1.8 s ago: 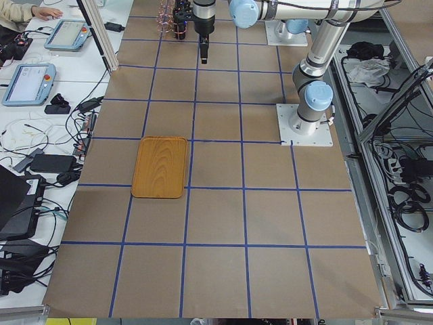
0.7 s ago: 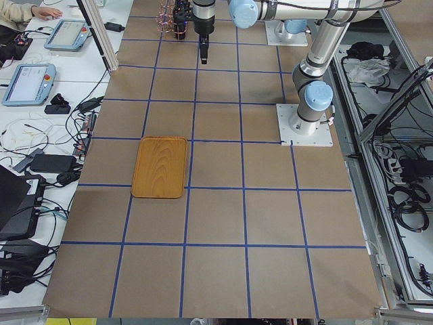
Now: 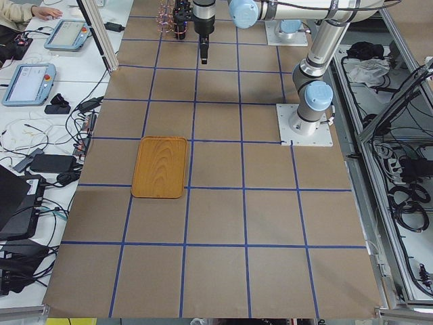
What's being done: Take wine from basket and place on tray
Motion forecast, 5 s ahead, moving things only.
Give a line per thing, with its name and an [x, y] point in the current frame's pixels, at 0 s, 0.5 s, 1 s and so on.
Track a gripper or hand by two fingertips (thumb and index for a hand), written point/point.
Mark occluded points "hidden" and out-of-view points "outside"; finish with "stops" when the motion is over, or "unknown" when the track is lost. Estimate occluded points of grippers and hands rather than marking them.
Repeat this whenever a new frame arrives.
dark wine bottle: [181, 16] [181, 16] [181, 16] [181, 16] [181, 16] [181, 16] hidden hidden hidden hidden [219, 65]
robot's right gripper: outside outside outside outside outside outside outside outside [210, 27]/[212, 23] [219, 46]/[221, 43] [221, 53]/[223, 50]

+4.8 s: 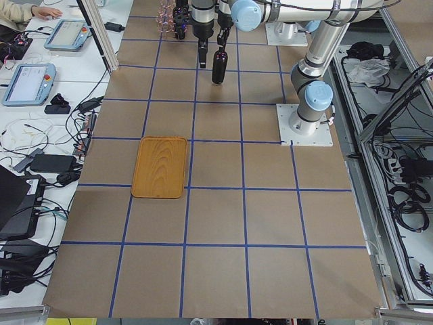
robot's left gripper: [203, 68]/[204, 54] [203, 68]/[204, 54] [206, 67]/[206, 53] [206, 68]/[207, 54] [206, 69]/[207, 55] [207, 62]/[207, 48] [211, 47]/[213, 34] [217, 49]/[219, 36] [222, 56]/[224, 44] [221, 59]/[223, 49] [220, 60]/[221, 50]
robot's right gripper: [221, 51]/[224, 47] [220, 55]/[222, 51] [221, 56]/[224, 52] [220, 56]/[225, 48] [216, 37]/[221, 28] [214, 3]/outside outside outside outside outside outside

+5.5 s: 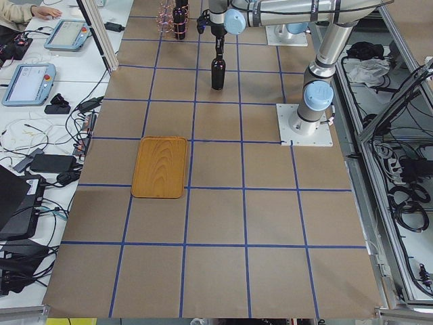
dark wine bottle: [219, 70] [211, 67] [203, 68] [190, 82] [176, 105] [168, 125] [161, 143] [156, 153] [154, 155] stops
human hand: [56, 11]/[62, 14] [55, 9]/[59, 13] [53, 8]/[58, 12] stops
robot's left gripper: [220, 58]/[221, 54] [218, 56]/[219, 52] [206, 53]/[207, 48] [192, 66]/[193, 61] [177, 91]/[178, 85] [165, 119]/[167, 113] [160, 138]/[162, 132] [157, 145]/[160, 138] [156, 146]/[159, 140] [155, 139]/[161, 122] [168, 101]/[173, 84]

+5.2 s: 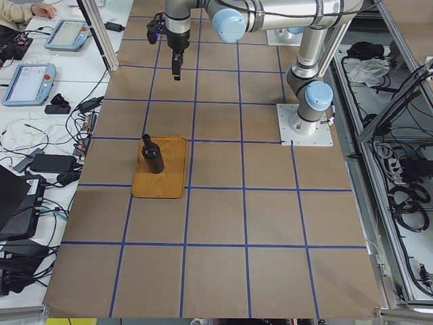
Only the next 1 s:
robot's left gripper: [178, 80]/[180, 64] [197, 52]/[197, 38] [206, 46]/[206, 31]

